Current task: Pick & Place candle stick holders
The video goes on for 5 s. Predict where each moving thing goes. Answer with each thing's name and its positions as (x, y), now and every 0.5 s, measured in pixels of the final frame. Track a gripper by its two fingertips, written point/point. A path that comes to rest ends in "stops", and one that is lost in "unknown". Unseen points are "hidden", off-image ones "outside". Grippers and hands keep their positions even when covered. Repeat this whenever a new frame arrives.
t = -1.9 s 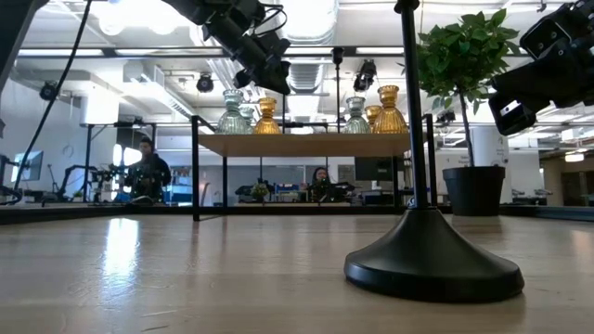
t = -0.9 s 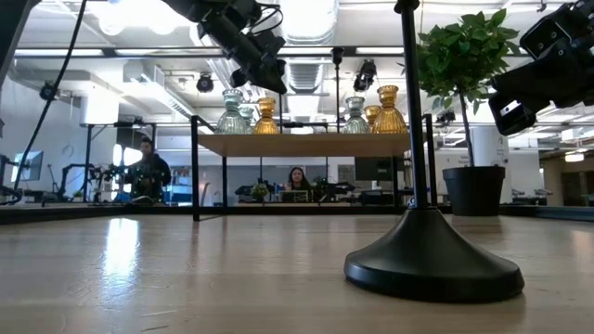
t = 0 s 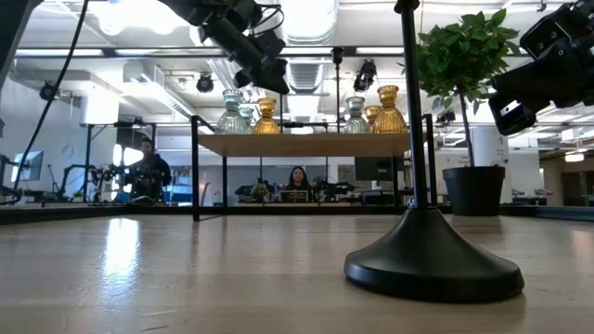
robot's left gripper: (280, 84)/(281, 83) (280, 83)/(284, 80) (271, 90)/(276, 87) (241, 67)/(245, 63) (197, 22)/(200, 16) outside outside (201, 0)/outside (187, 50)/(165, 33) (214, 46)/(194, 27) (201, 8)/outside

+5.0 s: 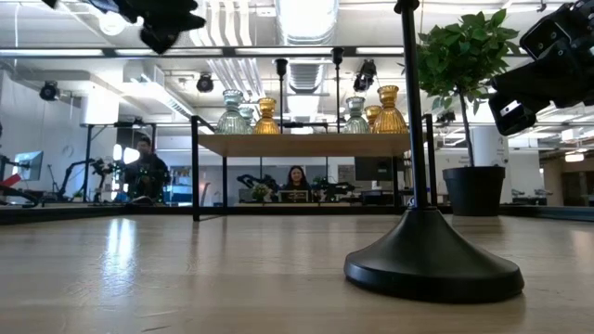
black metal candlestick holder: (423, 162) (423, 162) (423, 162) (423, 162) (423, 162) (423, 162) (423, 162) (422, 162) (419, 162) (425, 159) (431, 138)
robot's left gripper: (201, 8)/outside outside (118, 4)/outside (147, 55)/(143, 43) (148, 74)/(142, 63) (147, 91)/(141, 81) stops
robot's right gripper: (495, 84)/(495, 85) (493, 86)/(492, 86) (488, 87)/(488, 87) outside outside outside (501, 31)/(490, 40) (462, 64)/(436, 83) (399, 54)/(379, 74) (420, 43)/(401, 62) (402, 22)/(400, 24)

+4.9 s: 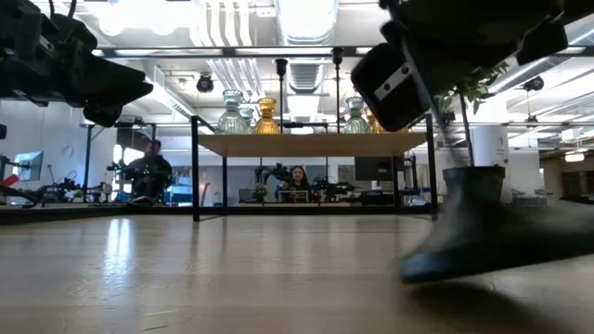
black metal candlestick holder: (455, 150) (338, 87) (282, 46) (296, 57) (305, 73) (314, 89) (311, 91) stops
robot's right gripper: (411, 34)/(406, 39) outside (291, 14)/(291, 15) (303, 37)/(303, 37) (310, 61)/(310, 62) (313, 76)/(313, 76) (309, 83)/(309, 83) (309, 86)/(309, 86) stops

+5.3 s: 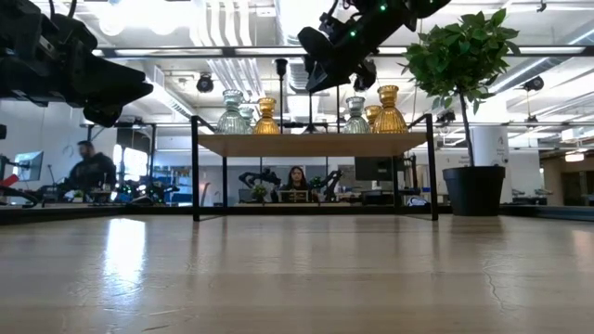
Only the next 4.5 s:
robot's right gripper: (308, 89)/(311, 90) (305, 87)/(311, 90) (310, 88)/(321, 92) (330, 13)/(334, 27) outside outside (440, 56)/(440, 56) (465, 123)/(465, 123) (474, 132)/(474, 132) (474, 104)/(474, 105)

